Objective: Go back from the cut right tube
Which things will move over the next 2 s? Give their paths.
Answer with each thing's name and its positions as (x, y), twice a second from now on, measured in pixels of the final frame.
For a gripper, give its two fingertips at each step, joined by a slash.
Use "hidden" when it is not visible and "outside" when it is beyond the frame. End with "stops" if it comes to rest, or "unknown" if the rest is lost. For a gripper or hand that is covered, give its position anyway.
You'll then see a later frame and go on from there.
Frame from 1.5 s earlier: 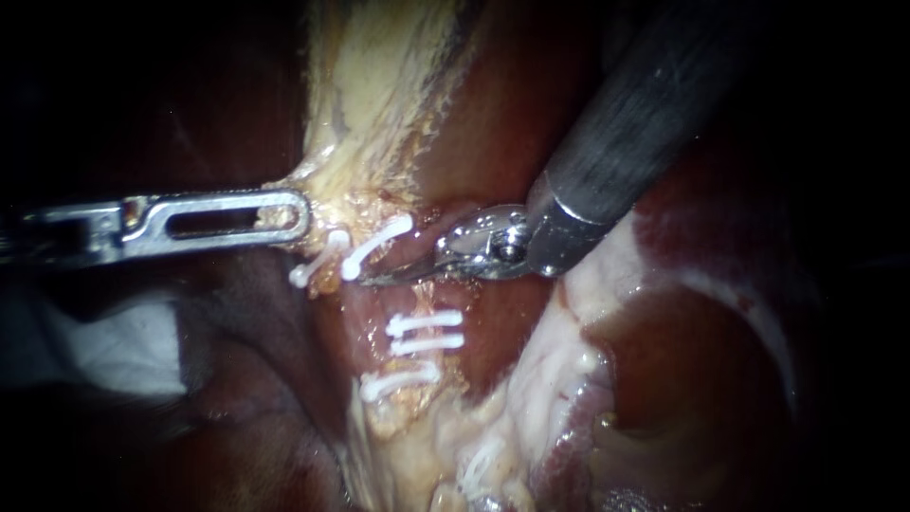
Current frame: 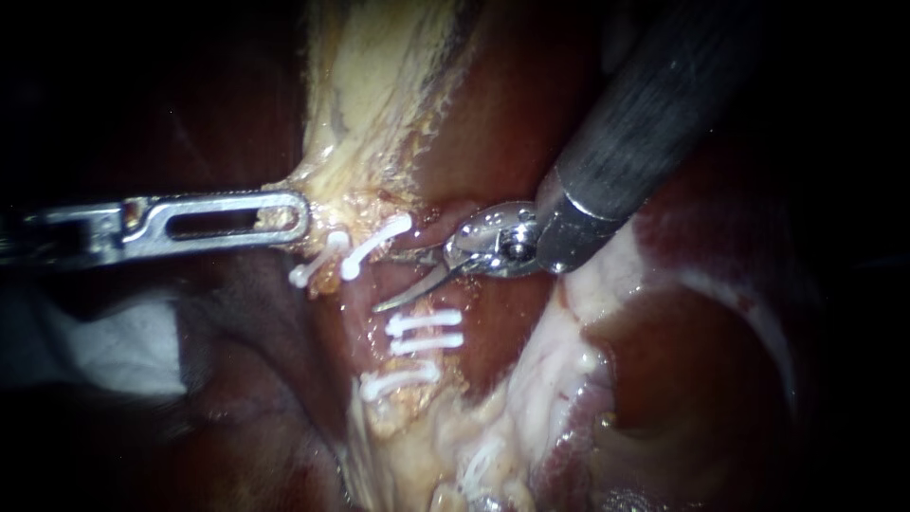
yellowish gallbladder: (378, 117) (377, 115) (375, 114) (374, 112) (400, 108)
left gripper: (310, 218)/(304, 206) (308, 215)/(303, 203) (306, 212)/(301, 201) (304, 209)/(300, 198) (360, 205)/(353, 195)
right gripper: (380, 257)/(374, 310) (439, 255)/(440, 314) (498, 252)/(506, 319) (557, 249)/(572, 323) (546, 256)/(559, 333)

